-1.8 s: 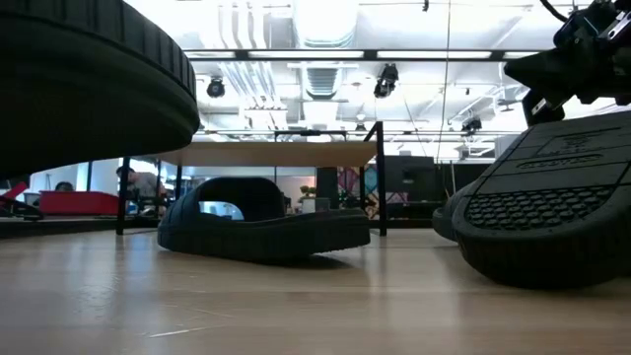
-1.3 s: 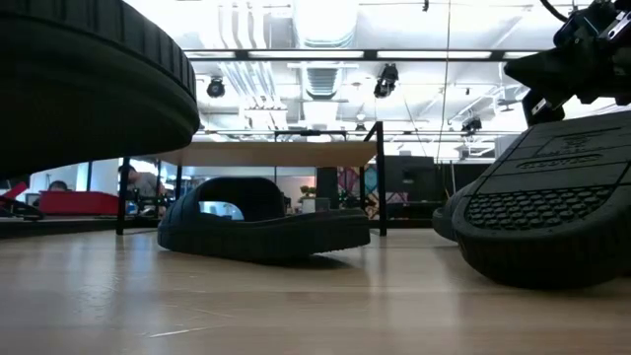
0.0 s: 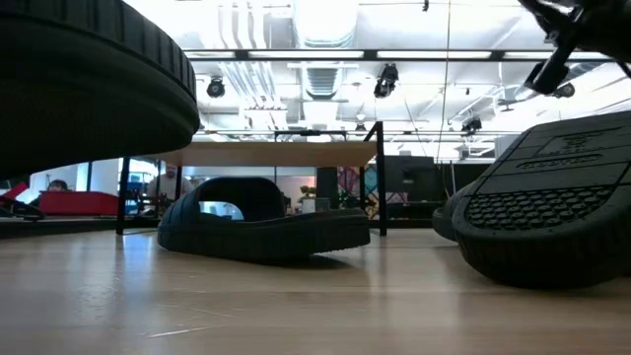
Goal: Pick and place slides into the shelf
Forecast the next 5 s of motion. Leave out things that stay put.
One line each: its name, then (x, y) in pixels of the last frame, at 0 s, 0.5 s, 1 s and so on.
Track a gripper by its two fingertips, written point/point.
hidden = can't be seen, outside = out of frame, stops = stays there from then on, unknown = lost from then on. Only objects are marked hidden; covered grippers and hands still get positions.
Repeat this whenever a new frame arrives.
black slide sandal: (554, 197) (554, 197) (554, 197) (554, 197) (535, 194) (488, 187) (336, 185) (357, 197) (388, 205) stops
black slide sandal: (259, 223) (259, 223) (259, 223) (259, 223) (259, 223) (259, 223) (222, 221) stops
black slide sandal: (523, 214) (523, 214) (523, 214) (523, 214) (517, 215) (503, 217) (365, 214) stops
robot's left gripper: (150, 111)/(150, 111) (151, 108)/(151, 108) (153, 54)/(153, 54) (154, 56)/(154, 56) (155, 58)/(155, 57) (157, 62)/(157, 62) stops
robot's right gripper: outside outside (540, 69)/(540, 69) outside outside (567, 134)/(567, 134) (378, 115)/(378, 115) (402, 125)/(402, 125) (439, 135)/(439, 135) (428, 132)/(428, 132) (427, 132)/(427, 132)

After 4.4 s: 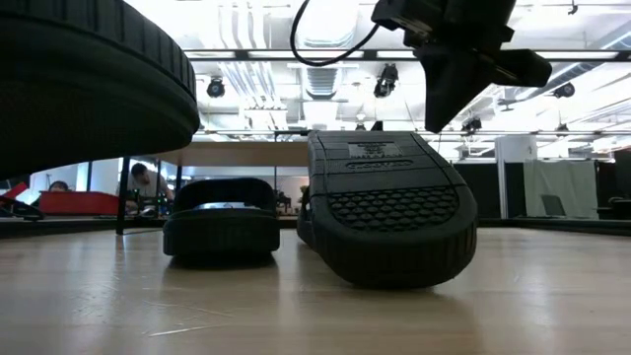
black slide sandal: (388, 205) (388, 205) (388, 205) (390, 204) (406, 199) (411, 200) (412, 202) stops
robot's left gripper: (158, 64)/(158, 64) (159, 65)/(159, 65) (160, 75)/(160, 75) (170, 111)/(170, 111) (171, 139)/(171, 139) stops
robot's right gripper: (430, 132)/(430, 132) (428, 132)/(428, 132) (436, 142)/(436, 142) (445, 215)/(445, 215) (435, 232)/(435, 232) (433, 230)/(433, 230) (431, 230)/(431, 230) (429, 229)/(429, 229) stops

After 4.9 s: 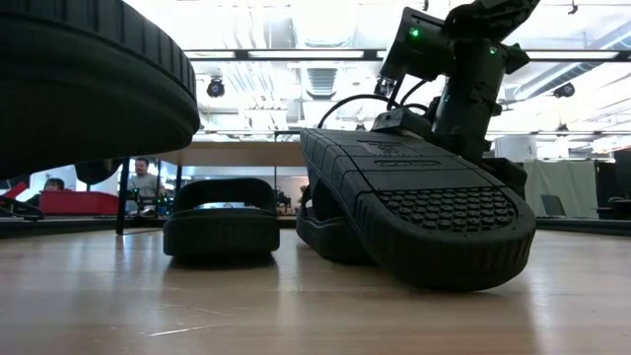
black slide sandal: (413, 206) (413, 206) (413, 206) (416, 206) (418, 205) (421, 205) (446, 191) (526, 206) (572, 219) stops
robot's left gripper: (173, 141)/(173, 141) (175, 133)/(175, 133) (172, 120)/(172, 120) (168, 104)/(168, 104) (154, 93)/(154, 93) (153, 94)/(153, 93) (154, 105)/(154, 105) (154, 130)/(154, 130) (161, 96)/(161, 96) (162, 47)/(162, 47) (163, 54)/(163, 54)
robot's right gripper: (426, 227)/(426, 227) (431, 221)/(431, 221) (405, 110)/(405, 110) (277, 58)/(277, 58) (258, 104)/(258, 104) (295, 153)/(295, 153) (356, 116)/(356, 116) (426, 148)/(426, 148) (476, 92)/(476, 92) outside outside

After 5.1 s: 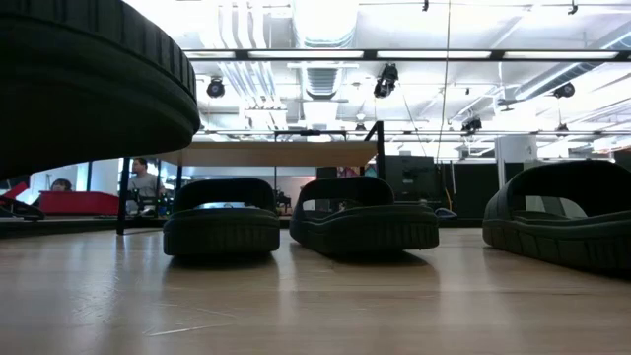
black slide sandal: (572, 219) (572, 219) (572, 219) (572, 219) (570, 218) (560, 213) (551, 207) (481, 129) (367, 49) (291, 53) (265, 69)
robot's left gripper: (163, 53)/(163, 53) (164, 41)/(164, 41) (166, 34)/(165, 34) (170, 47)/(170, 47) (176, 69)/(176, 69) (177, 78)/(177, 78) (177, 77)/(177, 77) (177, 73)/(177, 73) outside outside (144, 7)/(144, 7)
robot's right gripper: outside outside (397, 60)/(397, 61) (533, 63)/(529, 69) (612, 137)/(590, 127) (585, 190)/(574, 169) (524, 198)/(520, 183) (495, 180)/(495, 179) (355, 24)/(355, 24) (296, 54)/(296, 54) (279, 77)/(279, 76)

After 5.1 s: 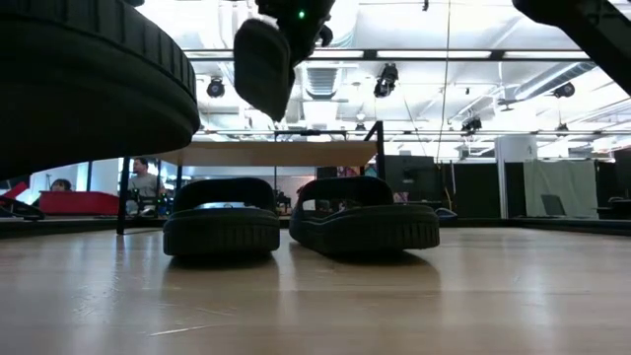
black slide sandal: (263, 69) (260, 110) (257, 127) (262, 130) (257, 130) (264, 128) (264, 129) (264, 129) (254, 128) stops
robot's left gripper: (142, 9)/(142, 8) (149, 25)/(149, 24) stops
robot's right gripper: (277, 77)/(277, 77) (267, 122)/(267, 121) (261, 129)/(267, 125) (265, 119)/(277, 112) (273, 132)/(283, 123) (275, 115)/(285, 107) (301, 119)/(311, 114) (314, 140)/(314, 140) (288, 143)/(288, 143) (299, 138)/(299, 138) (278, 117)/(278, 117)

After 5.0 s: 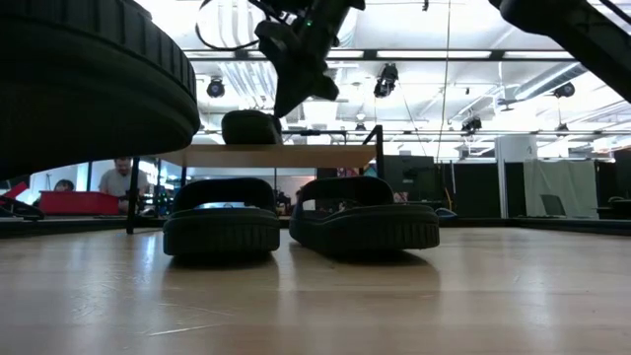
robot's left gripper: (151, 26)/(151, 26) (151, 26)/(151, 26) (151, 26)/(151, 26) (151, 26)/(151, 26) (151, 27)/(151, 27) (150, 27)/(150, 27) (151, 27)/(151, 27) (149, 27)/(149, 27) (135, 48)/(135, 48) (103, 119)/(103, 119) (103, 128)/(103, 128)
robot's right gripper: (278, 116)/(278, 116) (272, 121)/(272, 121) (261, 124)/(261, 124) (278, 129)/(278, 129) (239, 113)/(239, 113) (236, 116)/(236, 116) (238, 123)/(238, 123) (272, 122)/(272, 122) (294, 122)/(294, 122) (193, 143)/(193, 143) (243, 136)/(243, 136)

